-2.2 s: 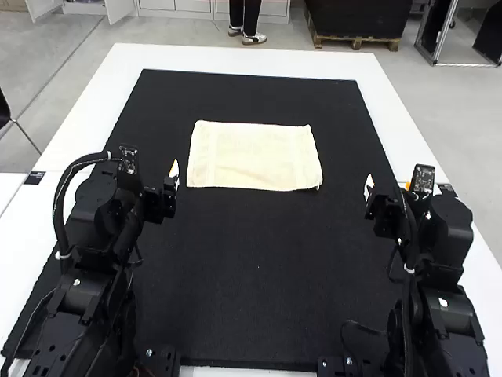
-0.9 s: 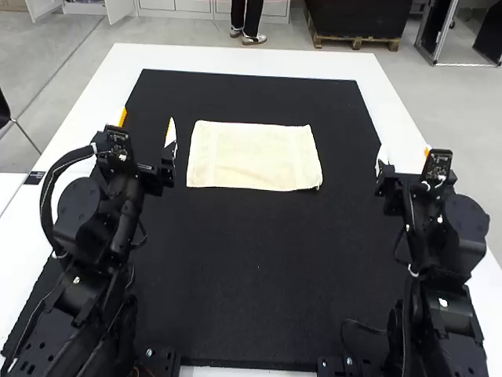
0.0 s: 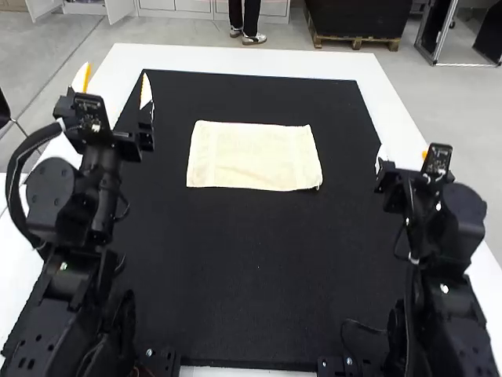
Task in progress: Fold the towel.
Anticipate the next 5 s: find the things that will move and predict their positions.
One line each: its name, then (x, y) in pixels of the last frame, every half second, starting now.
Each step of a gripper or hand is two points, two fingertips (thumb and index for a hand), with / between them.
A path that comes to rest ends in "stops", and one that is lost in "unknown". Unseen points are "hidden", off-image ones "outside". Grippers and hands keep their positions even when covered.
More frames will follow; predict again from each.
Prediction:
robot's left gripper: (91, 71)/(144, 78) (101, 43)/(150, 46) (118, 57)/(160, 53) (140, 66)/(178, 63) (156, 57)/(190, 53) (167, 48)/(198, 42) (174, 38)/(203, 30) (176, 50)/(204, 41) (178, 57)/(206, 48) stops
robot's right gripper: (385, 144)/(427, 146) (385, 113)/(424, 117) (366, 94)/(402, 97) (345, 88)/(376, 95) (339, 86)/(367, 92) (326, 89)/(351, 97) (315, 88)/(338, 97) (303, 102)/(324, 111) (299, 105)/(320, 116) (298, 110)/(318, 121) (297, 113)/(317, 124)

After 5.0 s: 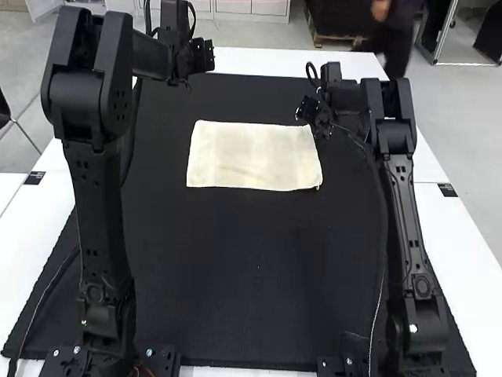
passerby's hand: (386, 14)/(380, 20) outside (398, 12)/(400, 20) outside outside outside outside (125, 4)/(120, 10) (77, 21)/(71, 29) outside (30, 69)/(23, 79)
robot's left gripper: (181, 57)/(209, 49) (182, 57)/(209, 49) (182, 57)/(209, 49) (186, 82)/(212, 73) (190, 94)/(214, 84) (186, 108)/(209, 98) (188, 121)/(210, 111) (195, 122)/(218, 113) (193, 123)/(215, 113) (192, 127)/(214, 119) (199, 126)/(207, 123)
robot's right gripper: (297, 113)/(317, 124) (300, 118)/(314, 126) (303, 124)/(307, 126) (305, 129)/(305, 129) (304, 128)/(304, 128) (304, 127)/(304, 127) (305, 115)/(305, 115) stops

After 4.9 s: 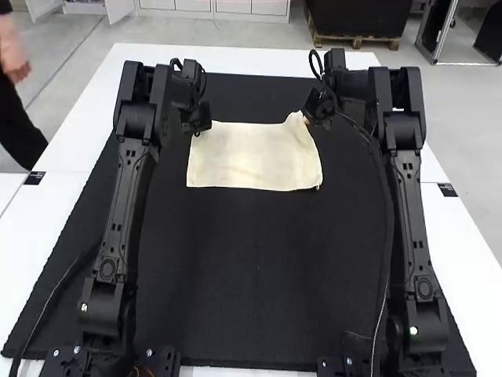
passerby's hand: (30, 69)/(23, 79) outside outside outside outside (11, 14)/(7, 24) (18, 42)/(14, 53) outside outside outside outside
robot's left gripper: (196, 127)/(208, 122) (203, 128)/(205, 127) (204, 129)/(204, 129) (206, 127)/(206, 127) (197, 112)/(197, 112) (200, 117)/(200, 117) (203, 105)/(203, 105) (201, 105)/(201, 105) (207, 110)/(207, 110) (206, 118)/(206, 118) (198, 121)/(198, 121)
robot's right gripper: (304, 115)/(304, 115) (304, 115)/(304, 115) (304, 115)/(304, 115) (304, 119)/(304, 119) (308, 122)/(308, 122) (311, 105)/(311, 105) (315, 109)/(315, 109) (316, 115)/(316, 115) (320, 102)/(320, 102) (322, 109)/(322, 109) (324, 117)/(324, 117)

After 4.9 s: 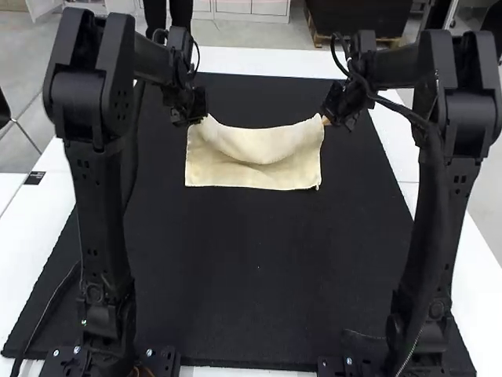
cream towel: (254, 154) (254, 158) (255, 163) (254, 165) (253, 168) (254, 169) stops
robot's left gripper: (200, 119)/(200, 119) (194, 130)/(194, 130) (193, 141)/(193, 141) (194, 137)/(194, 137) (194, 148)/(194, 148) (195, 153)/(195, 153) (196, 157)/(196, 157) (196, 157)/(196, 157) (185, 158)/(201, 153) (174, 154)/(201, 146) (181, 148)/(208, 140)
robot's right gripper: (324, 115)/(324, 115) (325, 124)/(325, 124) (326, 133)/(326, 133) (325, 145)/(325, 145) (325, 148)/(325, 148) (326, 148)/(326, 148) (325, 161)/(325, 161) (324, 165)/(324, 165) (324, 165)/(324, 165) (324, 165)/(324, 165) (317, 160)/(331, 171)

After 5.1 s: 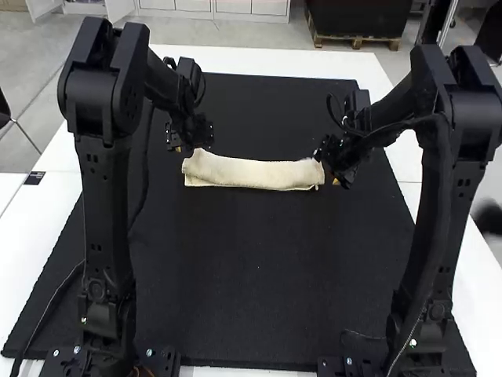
robot's left gripper: (181, 148)/(208, 141) (183, 132)/(211, 124) (182, 126)/(210, 119) (181, 117)/(210, 108) (180, 115)/(210, 107) (181, 115)/(210, 107) (181, 116)/(210, 107) (176, 99)/(206, 89) (165, 90)/(196, 78) (149, 89)/(182, 75) (147, 87)/(180, 74)
robot's right gripper: (315, 158)/(334, 173) (309, 151)/(330, 170) (306, 158)/(326, 177) (306, 157)/(326, 177) (302, 154)/(322, 173) (301, 158)/(321, 177) (308, 173)/(308, 173) (309, 173)/(309, 173) (316, 165)/(316, 165) (316, 157)/(316, 157) (302, 151)/(302, 151)

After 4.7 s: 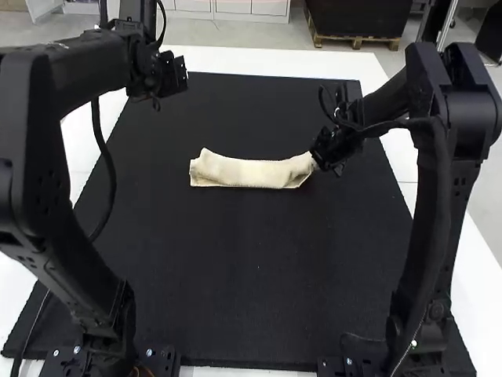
cream towel: (251, 170) (247, 168) (241, 163) (237, 164) (233, 164) (230, 165) (228, 166) (225, 166) (224, 166) stops
robot's left gripper: (149, 90)/(182, 77) (147, 90)/(180, 77) (146, 89)/(180, 75) (143, 85)/(177, 72) (141, 85)/(175, 71) (139, 84)/(173, 70) (139, 87)/(173, 72) (138, 93)/(171, 77) stops
robot's right gripper: (312, 158)/(312, 158) (296, 149)/(296, 149) (266, 137)/(266, 137) (254, 140)/(254, 140) (241, 146)/(241, 146) (231, 146)/(231, 146) (223, 144)/(223, 144) (217, 149)/(217, 149) (209, 145)/(220, 150) (195, 123)/(219, 135) (198, 117)/(217, 127)

